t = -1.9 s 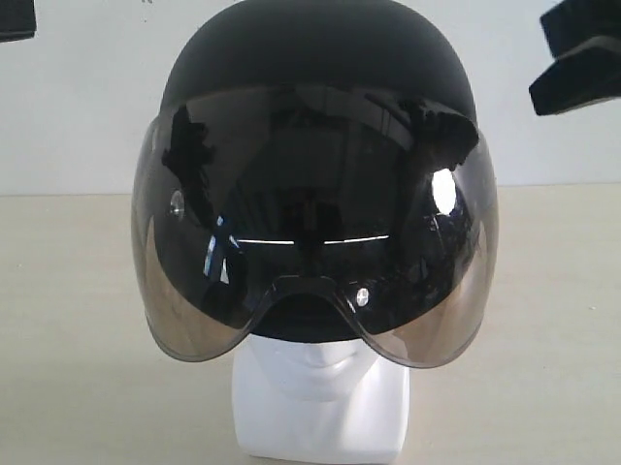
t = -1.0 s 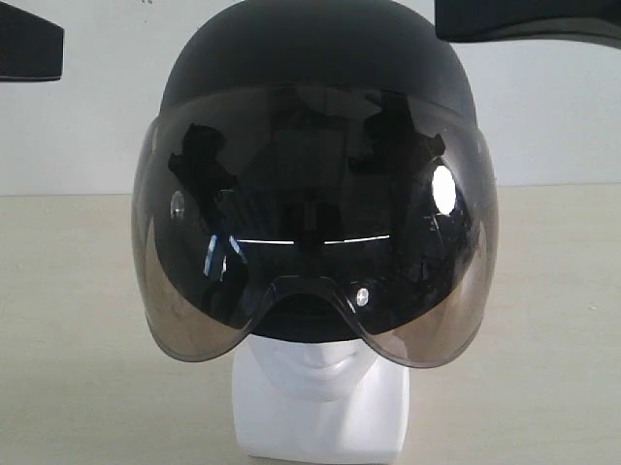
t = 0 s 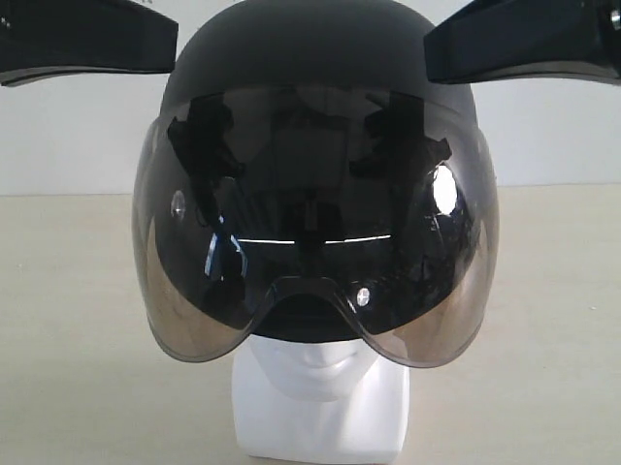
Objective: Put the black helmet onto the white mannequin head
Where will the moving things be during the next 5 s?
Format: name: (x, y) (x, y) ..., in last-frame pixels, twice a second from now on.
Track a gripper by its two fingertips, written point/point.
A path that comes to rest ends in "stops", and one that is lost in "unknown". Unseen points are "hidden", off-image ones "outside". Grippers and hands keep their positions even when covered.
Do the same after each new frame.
black helmet with tinted visor: (315, 181) (313, 181) (319, 188) (324, 195) (318, 198) (315, 199) (315, 201) stops
left gripper: (174, 46)/(171, 52) (178, 74)/(175, 78) (179, 91)/(176, 95) (181, 108)/(176, 111) (180, 81)/(176, 86) (186, 114)/(181, 117) (192, 141)/(186, 143) (194, 149)/(187, 151) (190, 199)/(183, 200) (187, 251)/(181, 250) (173, 230)/(167, 230)
right gripper: (427, 58)/(433, 63) (426, 85)/(432, 89) (428, 83)/(434, 87) (430, 81)/(436, 85) (423, 96)/(429, 99) (422, 114)/(428, 117) (423, 119)/(430, 122) (426, 143)/(433, 146) (429, 207)/(436, 208) (435, 240)/(442, 239) (469, 212)/(473, 212)

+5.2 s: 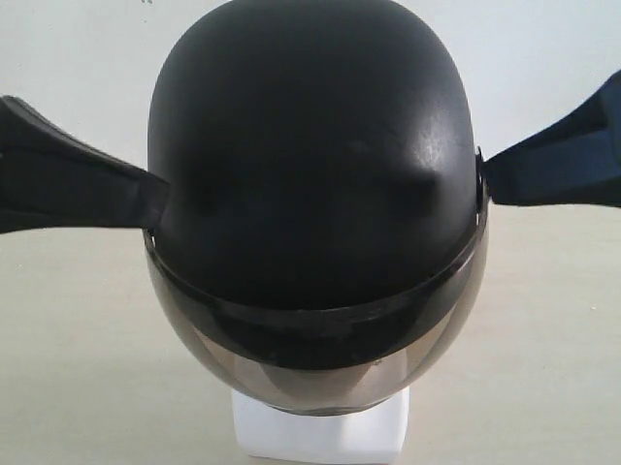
left gripper: (164, 204)/(159, 206) (104, 157)/(156, 176) (79, 109)/(156, 141) (82, 75)/(159, 118) (83, 79)/(160, 119) (55, 67)/(145, 107) (17, 73)/(122, 109) outside outside (34, 286)/(113, 264) (46, 212)/(124, 209)
right gripper: (488, 181)/(492, 182) (510, 123)/(500, 153) (504, 103)/(490, 143) (480, 118)/(474, 153) (486, 104)/(478, 139) (501, 110)/(489, 147) (503, 122)/(491, 157) outside outside (552, 268)/(536, 230) (528, 222)/(525, 195)

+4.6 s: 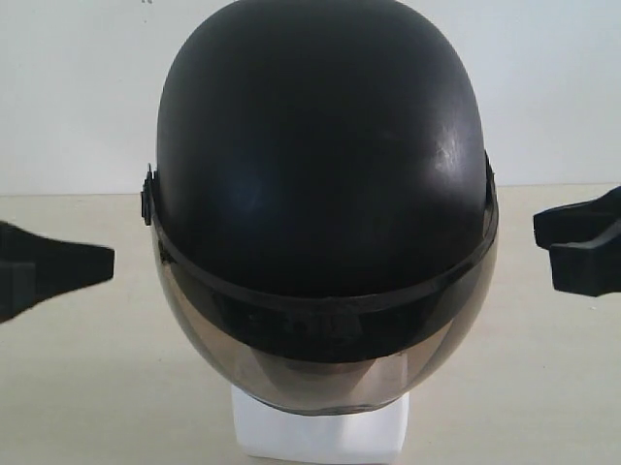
left gripper: (34, 286)/(113, 264) (49, 193)/(126, 195) (74, 173)/(141, 183) (90, 165)/(151, 180) (103, 151)/(149, 166) (110, 147)/(147, 161) (84, 176)/(146, 180) (67, 182)/(147, 192) (56, 199)/(139, 205) (49, 234)/(104, 233) (54, 315)/(55, 312)
right gripper: (552, 268)/(536, 230) (521, 210)/(522, 186) (505, 212)/(491, 189) (508, 211)/(488, 188) (507, 216)/(484, 197) (509, 220)/(482, 201) (521, 211)/(486, 189) (521, 196)/(487, 176) (519, 189)/(489, 169) (524, 192)/(505, 176) (537, 187)/(539, 184)

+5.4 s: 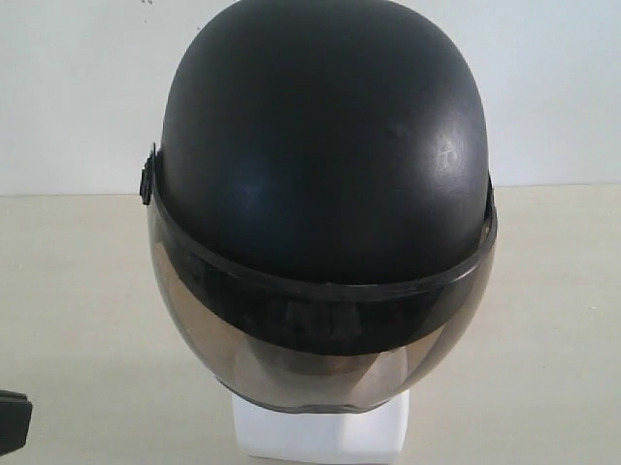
left gripper: (27, 424)/(24, 415) (40, 437)/(37, 425) (40, 437)/(37, 425) outside outside outside outside outside outside outside outside

